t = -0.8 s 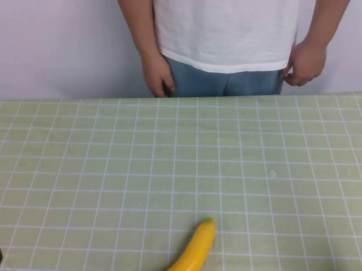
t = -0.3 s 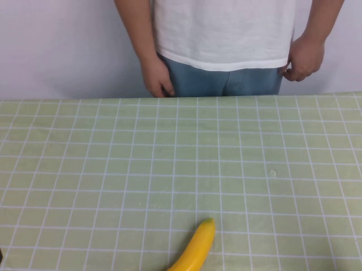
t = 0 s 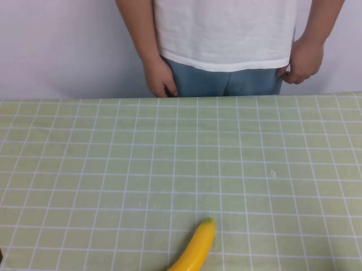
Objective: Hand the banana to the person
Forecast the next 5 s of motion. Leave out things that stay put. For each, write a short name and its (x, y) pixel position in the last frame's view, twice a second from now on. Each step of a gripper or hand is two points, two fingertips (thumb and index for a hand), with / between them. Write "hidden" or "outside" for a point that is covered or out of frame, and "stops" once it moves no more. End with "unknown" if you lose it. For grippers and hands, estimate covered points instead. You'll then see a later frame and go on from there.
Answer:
yellow banana: (188, 260) (188, 260) (188, 260) (188, 260) (188, 260) (188, 260) (188, 259) (186, 258) (176, 247) (161, 117) (165, 115)
hand on the left: (176, 94)/(167, 99) (176, 95)/(167, 100) (173, 95)/(163, 99) (173, 95)/(164, 99) (174, 95)/(164, 99) (173, 95)/(164, 99) (174, 95)/(164, 99) (173, 94)/(164, 98) (194, 86)/(210, 95) (157, 102)/(178, 160) (159, 105)/(179, 142)
hand on the right: (278, 75)/(282, 76) (281, 70)/(284, 72) (280, 69)/(283, 72) (280, 70)/(284, 72) (281, 70)/(284, 72) (281, 69)/(284, 72) (281, 69)/(284, 72) (281, 69)/(284, 72) (281, 69)/(284, 72) (284, 68)/(287, 70) (285, 68)/(288, 70)
robot's left gripper: outside outside outside outside (42, 192)/(52, 199) (106, 215)/(121, 236) (159, 255)/outside outside outside (138, 156)/(149, 173) (156, 123)/(160, 140)

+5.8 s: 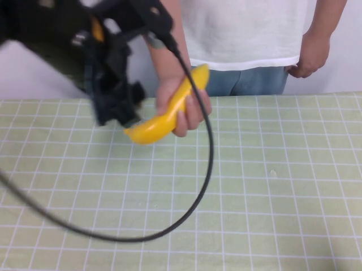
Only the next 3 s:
hand on the left: (161, 111)/(180, 113) (187, 109)/(193, 112) (186, 111)/(192, 112) (187, 110)/(193, 111) stops
robot's left gripper: (116, 77)/(133, 106) (83, 186)/(84, 186) (68, 219)/(68, 219) (64, 191)/(64, 191) (1, 206)/(1, 206) (9, 260)/(10, 260) outside

